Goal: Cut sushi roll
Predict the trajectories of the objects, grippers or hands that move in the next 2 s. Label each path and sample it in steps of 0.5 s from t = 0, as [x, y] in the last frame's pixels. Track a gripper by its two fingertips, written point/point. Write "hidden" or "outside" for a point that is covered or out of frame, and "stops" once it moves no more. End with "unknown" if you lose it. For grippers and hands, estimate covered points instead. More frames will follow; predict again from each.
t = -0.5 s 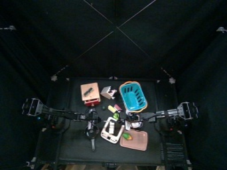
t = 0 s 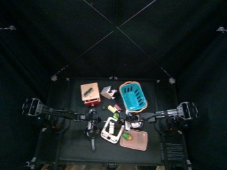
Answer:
robot's left gripper: [103, 121]/[103, 123] [104, 125]/[104, 127] [106, 122]/[106, 125] stops

